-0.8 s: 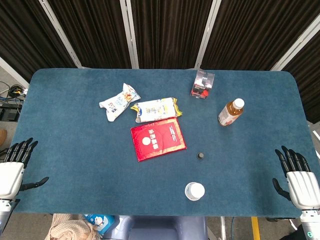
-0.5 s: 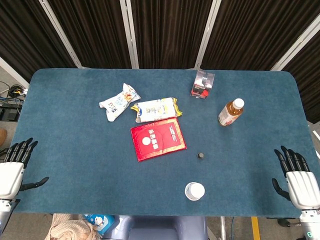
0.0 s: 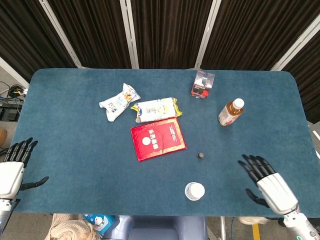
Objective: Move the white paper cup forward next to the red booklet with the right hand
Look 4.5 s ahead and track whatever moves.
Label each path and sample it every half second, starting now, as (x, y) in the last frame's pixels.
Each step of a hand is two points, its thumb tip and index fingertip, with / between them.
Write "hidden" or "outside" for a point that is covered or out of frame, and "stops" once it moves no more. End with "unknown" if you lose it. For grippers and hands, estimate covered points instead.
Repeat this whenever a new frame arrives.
white paper cup: (194, 191) (194, 191) (194, 191) (194, 191) (198, 196) (195, 188) (202, 165) (203, 158) (206, 155) (206, 155)
right robot hand: (246, 190)/(238, 161) (223, 203)/(206, 179) (210, 208)/(190, 185) (207, 205)/(188, 184) (203, 203)/(193, 189) (201, 196)/(190, 182) (207, 173)/(199, 158) (207, 166)/(200, 151) (213, 164)/(202, 143) (228, 169)/(218, 143)

